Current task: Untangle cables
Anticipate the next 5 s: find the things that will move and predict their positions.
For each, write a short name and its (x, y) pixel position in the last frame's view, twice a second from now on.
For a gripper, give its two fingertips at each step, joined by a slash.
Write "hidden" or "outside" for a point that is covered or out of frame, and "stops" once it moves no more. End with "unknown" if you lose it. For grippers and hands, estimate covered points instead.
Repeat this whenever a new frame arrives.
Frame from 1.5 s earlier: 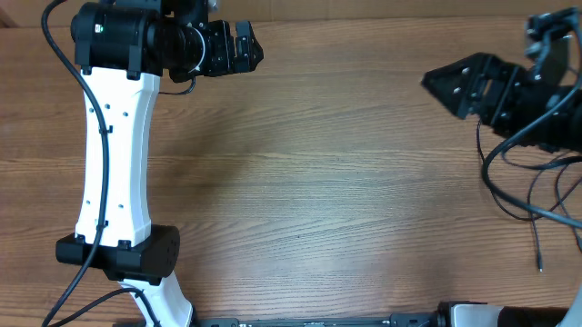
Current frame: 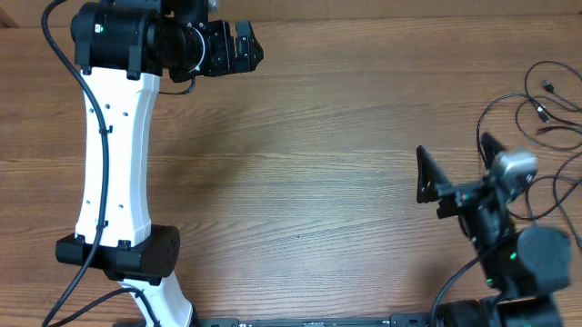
robot's left gripper: (214, 65)/(262, 55) (214, 65)/(262, 55) (214, 65)/(262, 55) (214, 65)/(262, 55) (208, 55)/(257, 47) (191, 100)/(240, 108) (180, 166)/(230, 182) (174, 187)/(223, 197) stops
robot's right gripper: (423, 144)/(481, 131) (403, 185)/(450, 175) (400, 189)/(447, 179) stops

